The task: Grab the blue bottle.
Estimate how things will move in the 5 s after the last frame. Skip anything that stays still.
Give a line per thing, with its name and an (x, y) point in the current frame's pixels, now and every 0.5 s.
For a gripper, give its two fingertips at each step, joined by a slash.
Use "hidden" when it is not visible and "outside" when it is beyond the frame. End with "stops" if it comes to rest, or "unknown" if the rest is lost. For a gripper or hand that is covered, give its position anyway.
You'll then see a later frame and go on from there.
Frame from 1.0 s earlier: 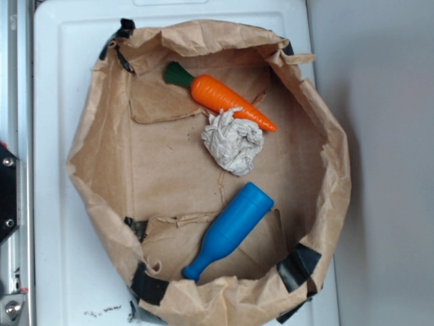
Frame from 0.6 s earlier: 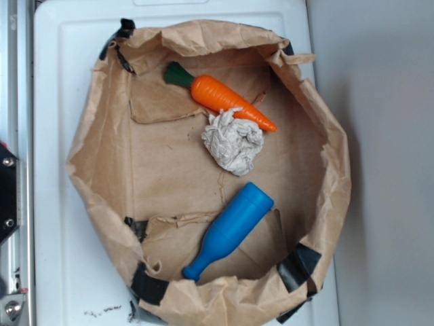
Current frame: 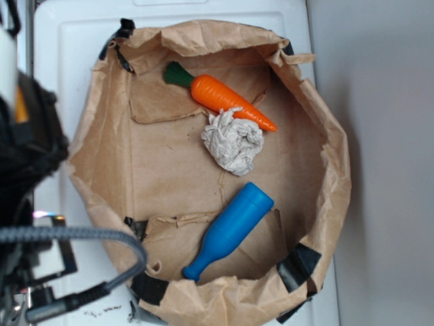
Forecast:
blue plastic bottle: (231, 229) (231, 229) (231, 229) (231, 229) (231, 229) (231, 229) (228, 239) (223, 240) (224, 244) (224, 244) hidden
black robot gripper: outside (139, 163)/(139, 231) (189, 166)/(190, 234) (191, 165)/(203, 231) (193, 163)/(216, 228) (223, 169)/(237, 233) (256, 180)/(259, 238) (250, 153)/(252, 212) (234, 143)/(236, 207) (198, 157)/(219, 218) (196, 169)/(216, 229)

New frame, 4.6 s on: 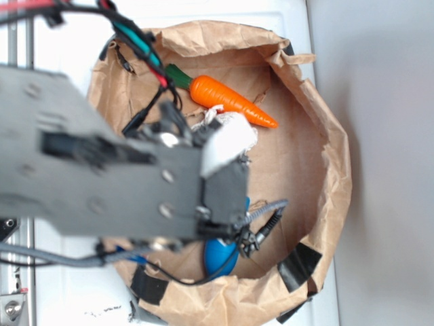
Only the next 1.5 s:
black robot gripper: (191, 160)/(216, 221) (198, 172)/(217, 232) (204, 184)/(218, 243) (209, 194)/(218, 251)

